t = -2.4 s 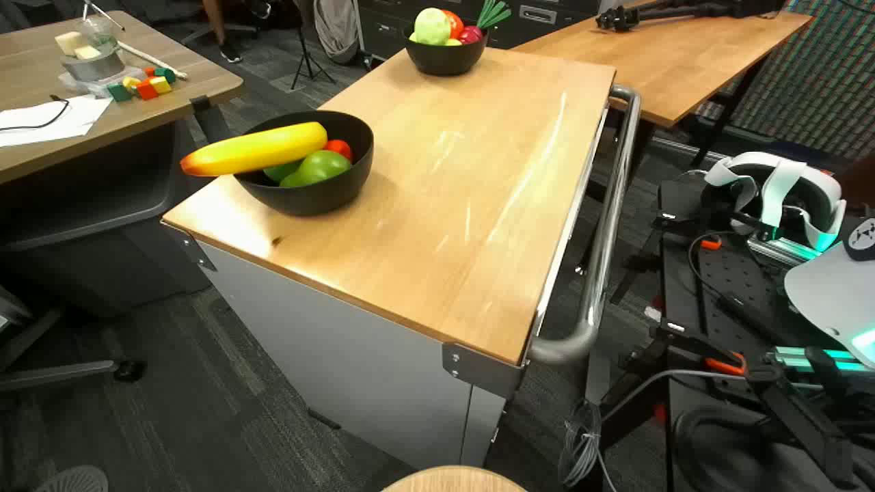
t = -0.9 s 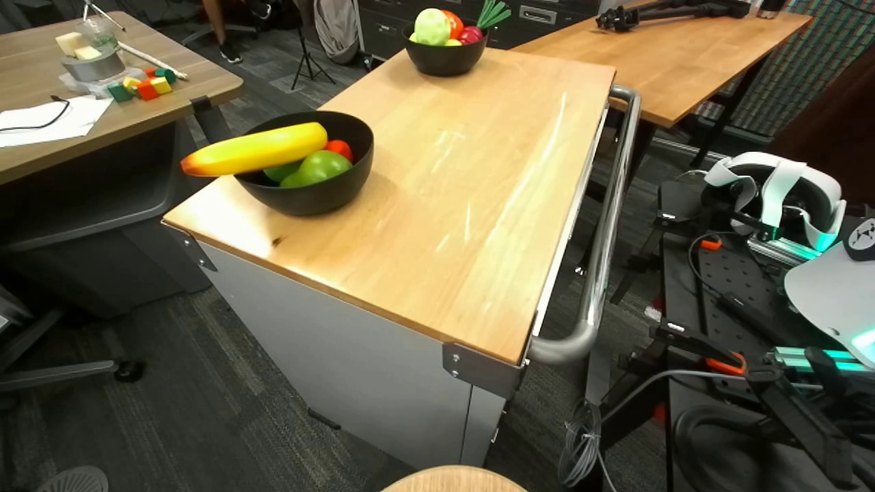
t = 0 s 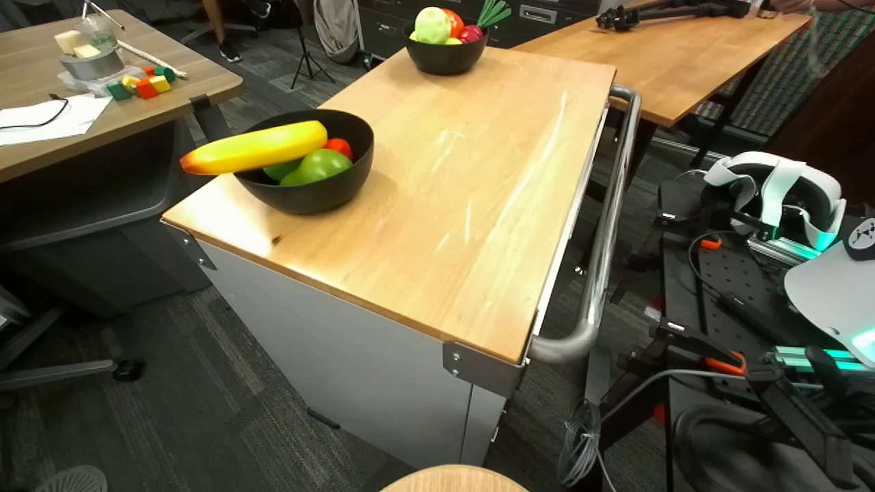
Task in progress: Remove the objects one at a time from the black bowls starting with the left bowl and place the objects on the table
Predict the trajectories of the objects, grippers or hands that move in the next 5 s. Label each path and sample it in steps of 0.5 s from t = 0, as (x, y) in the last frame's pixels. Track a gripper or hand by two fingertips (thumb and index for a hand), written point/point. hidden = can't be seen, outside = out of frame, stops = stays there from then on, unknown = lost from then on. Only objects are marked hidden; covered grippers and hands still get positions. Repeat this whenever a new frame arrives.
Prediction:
human hand: (777, 5)/(785, 11) outside outside outside outside outside outside (809, 3)/(815, 11) outside outside outside
gripper: outside outside outside outside outside outside outside (409, 51)/(421, 73) (345, 42)/(356, 76) (262, 60)/(274, 103) (273, 54)/(313, 99)

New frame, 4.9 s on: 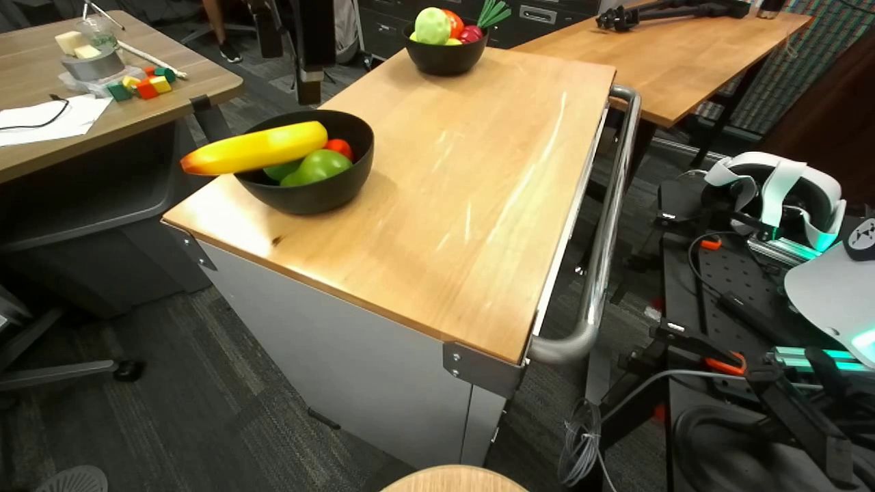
gripper: (273, 58)/(309, 103) (254, 40)/(290, 93) (290, 102)/(322, 143) (278, 116)/(304, 151) (281, 130)/(293, 147) (282, 126)/(293, 142) (298, 85)/(299, 86) (315, 61)/(332, 76) (227, 14)/(265, 70) (243, 87)/(272, 139) (255, 118)/(279, 164)

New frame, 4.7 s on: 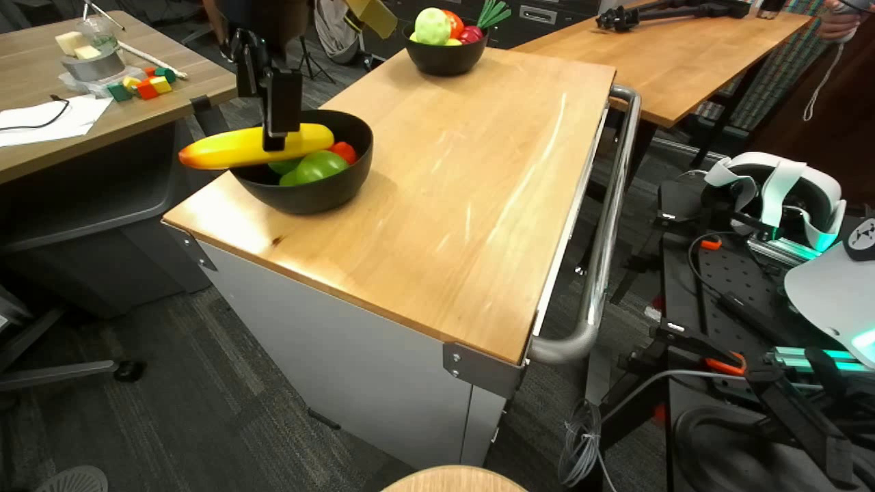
yellow banana: (256, 145) (256, 144) (257, 137) (257, 89) (376, 157) (444, 208) (458, 229) stops
human hand: (831, 8)/(822, 22) (835, 11)/(826, 25) outside outside outside outside outside outside outside (793, 3)/(789, 16) (810, 11)/(801, 26)
gripper: (247, 99)/(273, 149) (259, 126)/(281, 170) (270, 150)/(279, 167) (276, 129)/(278, 131) (394, 182)/(398, 185) (470, 233)/(474, 237) (449, 214)/(489, 241) outside/(392, 45) outside/(387, 42) outside outside

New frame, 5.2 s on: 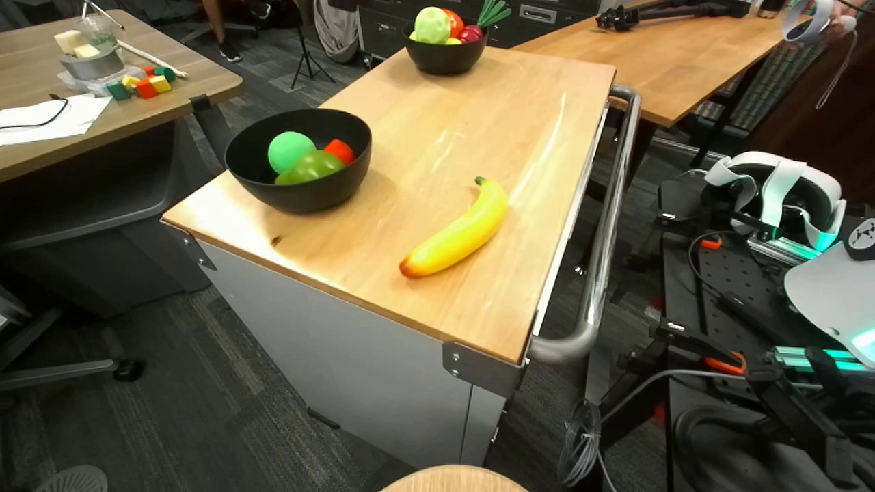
green avocado: (313, 174) (313, 174) (313, 174) (312, 171) (304, 157) (297, 142) (336, 135) (419, 142) (438, 149) (436, 157) (425, 174)
green ball: (291, 154) (291, 154) (291, 154) (292, 155) (295, 160) (298, 165) (309, 168) (326, 165) stops
human hand: (819, 15)/(807, 30) (815, 40)/(802, 57) (822, 57)/(810, 73) (833, 72)/(820, 87) outside outside outside outside outside outside outside
gripper: (350, 6)/(346, 15) (352, 71)/(319, 79) (347, 108)/(305, 117) (340, 142)/(297, 157) (347, 164)/(311, 181) (339, 157)/(305, 173) (337, 113)/(318, 133) (429, 134)/(449, 162) (431, 137)/(454, 164) (423, 128)/(453, 162) (377, 83)/(413, 119)

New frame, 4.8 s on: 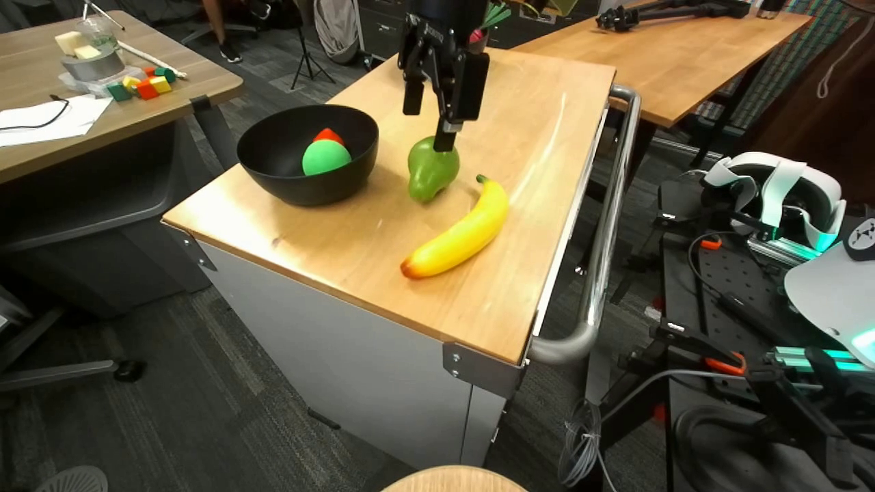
green avocado: (433, 167) (413, 185) (393, 186) (395, 187) (395, 187) (395, 187) (395, 187) (395, 187) (398, 187) stops
green ball: (327, 161) (327, 161) (327, 161) (327, 161) (324, 163) (319, 156) (319, 147) (311, 152) (290, 168) (330, 149) (300, 156)
red strawberry: (327, 144) (327, 144) (327, 144) (327, 144) (325, 144) (328, 142) (346, 133) (341, 130) (343, 144) (343, 169) (331, 177)
black bowl: (308, 154) (308, 154) (308, 154) (308, 155) (306, 156) (305, 147) (307, 132) (301, 129) (301, 149) (310, 160) (310, 161)
human hand: outside (818, 16)/(798, 34) (817, 21)/(795, 38) (793, 70)/(770, 85) (801, 90)/(781, 104) (801, 99)/(782, 117) (798, 91)/(780, 107) (804, 74)/(787, 90) (811, 58)/(792, 75) (797, 48)/(775, 66) (786, 61)/(763, 79)
gripper: (410, 116)/(441, 150) (325, 33)/(360, 71) (325, 42)/(358, 81) (316, 68)/(335, 108) (320, 113)/(336, 155) (318, 130)/(335, 173) (323, 143)/(332, 170) (323, 147)/(325, 155) (321, 163)/(323, 171) (316, 160)/(320, 190) (295, 119)/(295, 152)

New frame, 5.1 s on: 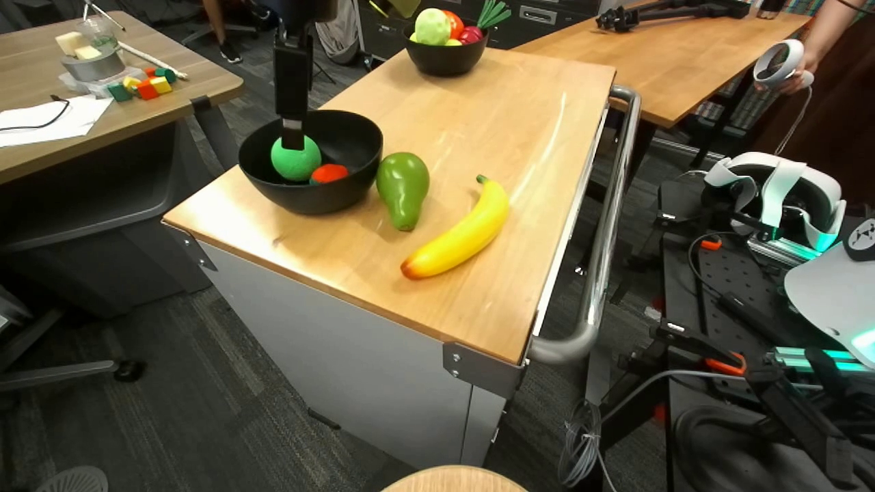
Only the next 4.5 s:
green ball: (295, 157) (293, 158) (290, 158) (292, 154) (313, 140) (367, 104) (433, 59) (464, 79) (467, 113) (466, 120)
red strawberry: (330, 178) (330, 177) (331, 176) (328, 174) (341, 172) stops
human hand: (785, 63)/(762, 81) (783, 80)/(761, 97) (781, 98)/(760, 113) (785, 100)/(764, 116) outside outside (864, 22)/(848, 37) (861, 36)/(844, 50) outside outside
gripper: (295, 117)/(295, 148) (306, 119)/(305, 149) (299, 140)/(298, 170) (294, 153)/(293, 173) (313, 147)/(318, 168) (340, 41)/(355, 67) (439, 7)/(448, 27) (463, 82)/(474, 100) (462, 105)/(479, 127) (423, 63)/(453, 101)

